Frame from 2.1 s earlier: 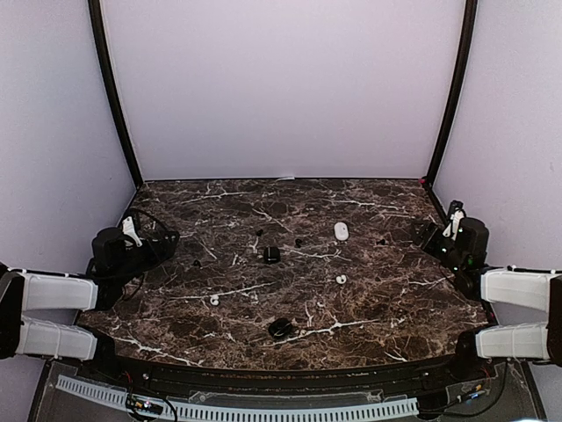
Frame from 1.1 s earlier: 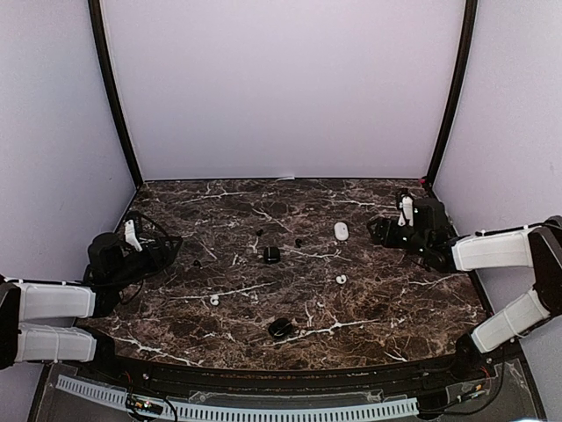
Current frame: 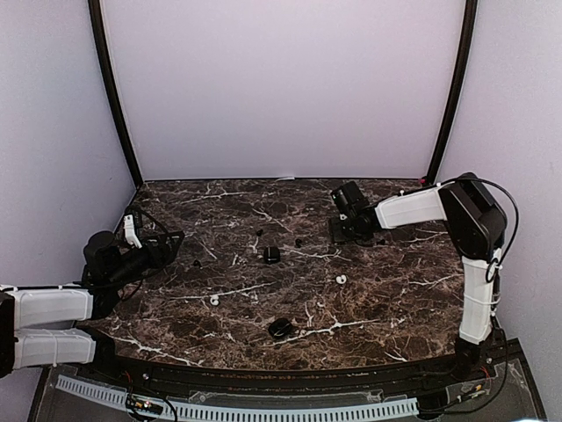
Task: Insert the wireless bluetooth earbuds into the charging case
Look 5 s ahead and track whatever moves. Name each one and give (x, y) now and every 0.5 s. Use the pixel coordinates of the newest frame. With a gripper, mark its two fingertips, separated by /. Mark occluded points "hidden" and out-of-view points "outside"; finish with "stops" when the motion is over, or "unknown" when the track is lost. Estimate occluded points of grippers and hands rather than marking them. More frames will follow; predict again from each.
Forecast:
white charging case: hidden hidden hidden hidden (305, 261) (305, 272) (307, 290) (308, 296) (309, 293) (310, 291) (307, 288)
robot's left gripper: (165, 236)/(183, 234) (165, 236)/(183, 234) (165, 237)/(183, 235) (166, 237)/(184, 235) (167, 237)/(185, 235) (177, 243)/(193, 243) (179, 244)/(195, 244) (175, 238)/(191, 238) (176, 239)/(192, 239) (176, 241)/(193, 241) (178, 243)/(195, 243)
robot's right gripper: (334, 232)/(354, 230) (334, 232)/(350, 229) (335, 233)/(349, 231) (335, 233)/(347, 231) (313, 249)/(324, 242) (305, 289)/(313, 279) (303, 303)/(311, 290) (308, 304)/(320, 286) (312, 305)/(325, 288) (324, 297)/(338, 282) (320, 285)/(335, 271)

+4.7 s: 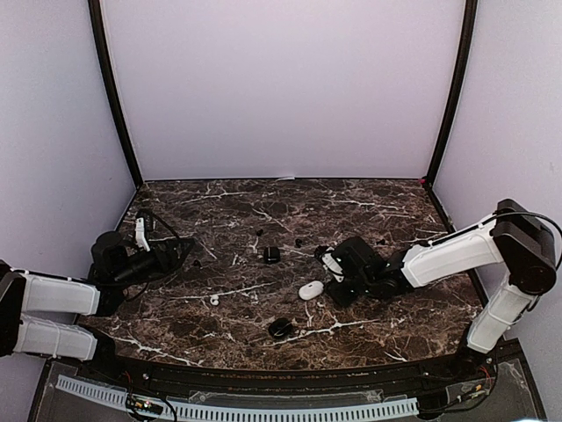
white charging case: (311, 290) (304, 287) (302, 287) (300, 288) (301, 288) (301, 288) (301, 288) (301, 285) (304, 286) (290, 293) (285, 301)
robot's left gripper: (177, 242)/(194, 242) (182, 244)/(198, 245) (222, 250)/(241, 263) (264, 268)/(279, 293) (288, 279)/(300, 308) (291, 276)/(302, 303) (290, 278)/(294, 305) (297, 276)/(299, 300) (300, 278)/(301, 301) (284, 287)/(286, 308) (282, 295)/(281, 314)
robot's right gripper: (327, 290)/(342, 276) (313, 285)/(327, 271) (319, 264)/(334, 254) (334, 249)/(349, 242) (339, 248)/(353, 241) (339, 244)/(353, 236) (338, 245)/(351, 237) (337, 245)/(351, 237) (337, 245)/(351, 237) (340, 244)/(353, 235) (323, 270)/(328, 246)

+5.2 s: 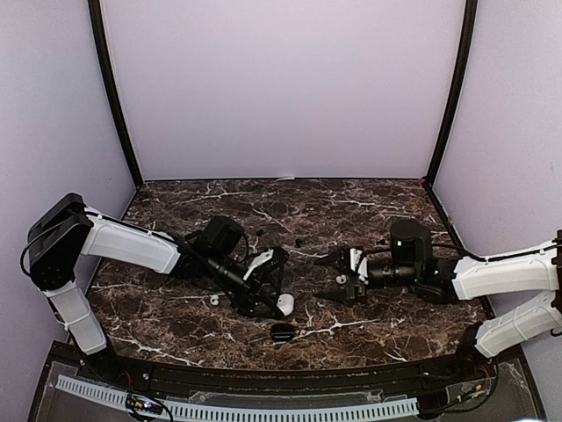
white charging case: (284, 305) (284, 307) (284, 308) (284, 309) (284, 309) (284, 309) (284, 309) (285, 306) (289, 299) (294, 292) (296, 290)
robot's left gripper: (283, 299)/(280, 316) (283, 302)/(279, 319) (283, 303)/(278, 319) (283, 304)/(278, 320) (283, 305)/(278, 321) (283, 305)/(278, 322) (282, 305)/(278, 322) (277, 302)/(273, 326) (263, 277)/(265, 309) (238, 254)/(250, 288) (229, 249)/(245, 281)
robot's right gripper: (315, 295)/(315, 265) (304, 313)/(299, 287) (295, 319)/(290, 298) (290, 319)/(284, 299) (287, 317)/(283, 303) (287, 318)/(282, 301) (286, 317)/(282, 303) (285, 312)/(282, 301) (290, 306)/(289, 296) (298, 297)/(297, 288) (299, 295)/(299, 286)

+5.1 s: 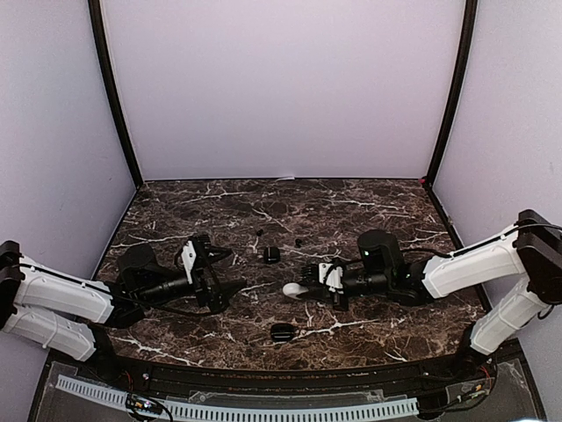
robot's left gripper: (230, 251)/(245, 283) (236, 259)/(248, 291) (250, 275)/(259, 304) (265, 284)/(270, 309) (273, 288)/(278, 313) (276, 278)/(283, 303) (275, 282)/(282, 306) (281, 288)/(285, 307) (284, 294)/(286, 306) (284, 297)/(286, 306) (285, 299)/(286, 308)
robot's right gripper: (299, 295)/(299, 286) (298, 291)/(299, 283) (298, 293)/(298, 285) (296, 300)/(296, 292) (294, 304)/(294, 296) (294, 301)/(293, 293) (294, 302)/(294, 294) (294, 301)/(294, 293) (293, 303)/(293, 295) (293, 305)/(293, 292) (299, 291)/(300, 278)

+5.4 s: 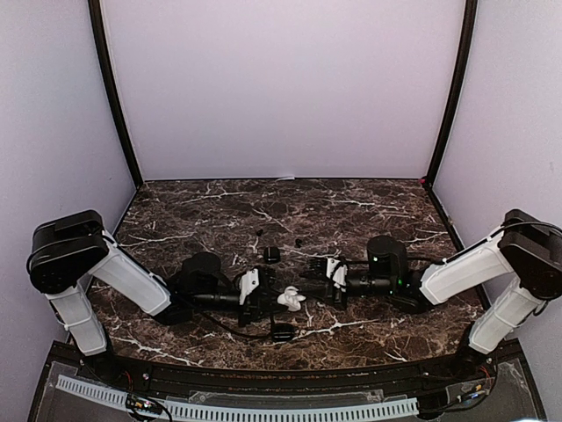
white charging case: (291, 299) (279, 290) (272, 286) (274, 290) (282, 302) (284, 308) (284, 309) (287, 305) (289, 305) (290, 305) (286, 297)
robot's left gripper: (284, 299)/(285, 307) (272, 286)/(273, 294) (266, 283)/(267, 291) (268, 288)/(268, 297) (277, 299)/(276, 308) (279, 304)/(278, 313) (280, 306)/(279, 315) (283, 303)/(282, 312) (284, 305)/(282, 314) (283, 306)/(282, 314) (277, 294)/(276, 302)
robot's right gripper: (299, 291)/(301, 276) (314, 275)/(318, 256) (308, 269)/(319, 238) (316, 255)/(330, 226) (303, 296)/(312, 259) (293, 316)/(298, 274) (289, 320)/(294, 279) (298, 308)/(305, 268) (299, 305)/(306, 265) (300, 312)/(304, 272) (314, 294)/(324, 255)

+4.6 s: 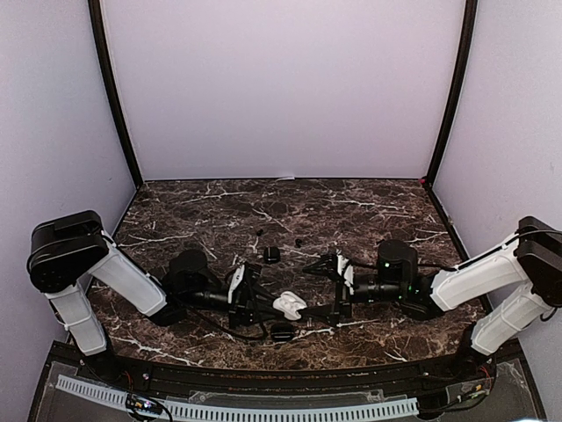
white charging case: (290, 305) (284, 294) stops
robot's left gripper: (283, 305)/(282, 313) (276, 292)/(275, 300) stops
robot's right gripper: (300, 312)/(304, 272) (322, 277)/(338, 244) (340, 250)/(353, 245) (352, 274)/(362, 273) (347, 278)/(354, 278) (344, 268)/(353, 263) (341, 282)/(344, 273) (347, 287)/(348, 282) (343, 286)/(344, 280) (341, 284)/(342, 277) (340, 279)/(341, 275)

